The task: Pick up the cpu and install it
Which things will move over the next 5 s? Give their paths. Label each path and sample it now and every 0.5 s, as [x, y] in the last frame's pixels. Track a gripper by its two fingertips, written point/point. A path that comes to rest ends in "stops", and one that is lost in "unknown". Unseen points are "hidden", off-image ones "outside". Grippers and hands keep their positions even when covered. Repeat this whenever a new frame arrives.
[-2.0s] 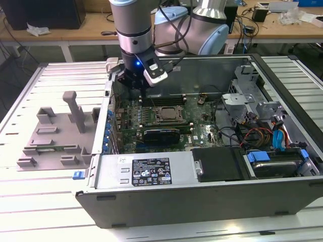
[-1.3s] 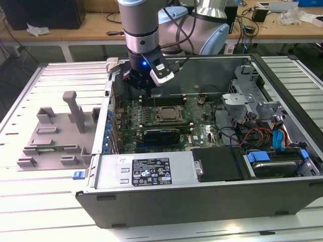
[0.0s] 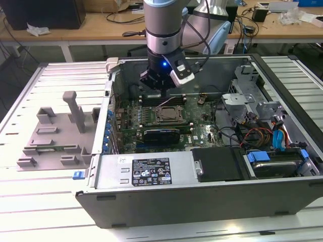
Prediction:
gripper: [164, 96]/[164, 96] [164, 97]/[164, 97] [166, 98]/[166, 98] [166, 99]/[166, 99] [167, 100]/[167, 100] [167, 101]/[167, 101] [167, 100]/[167, 100] [167, 99]/[167, 99] [167, 100]/[167, 100] [167, 101]/[167, 101] [168, 103]/[168, 103]

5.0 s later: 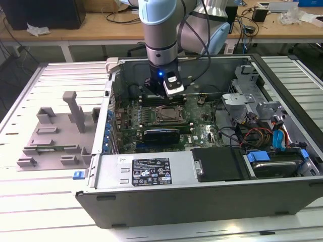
gripper: [168, 103]/[168, 103] [169, 104]/[168, 104] [170, 104]/[170, 104] [171, 104]/[170, 104] [171, 104]/[170, 104] [171, 105]/[171, 105] [171, 104]/[171, 104] [173, 103]/[173, 103] stops

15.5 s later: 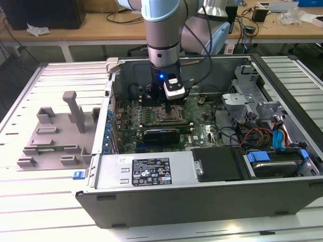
gripper: [169, 112]/[169, 112] [168, 113]/[168, 113] [168, 112]/[168, 112] [169, 109]/[168, 109] [169, 109]/[168, 109] [169, 109]/[168, 109] [169, 109]/[168, 109] [169, 108]/[168, 108] [169, 102]/[169, 102] [169, 102]/[168, 102] [170, 112]/[170, 112]

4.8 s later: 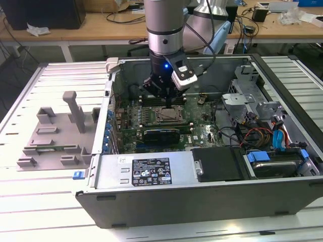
gripper: [169, 108]/[169, 108] [170, 113]/[169, 113] [169, 114]/[169, 114] [168, 117]/[168, 117] [166, 118]/[166, 119] [164, 120]/[163, 120] [159, 121]/[158, 121] [159, 125]/[158, 125] [159, 124]/[158, 124] [159, 120]/[158, 120] [159, 114]/[159, 114]

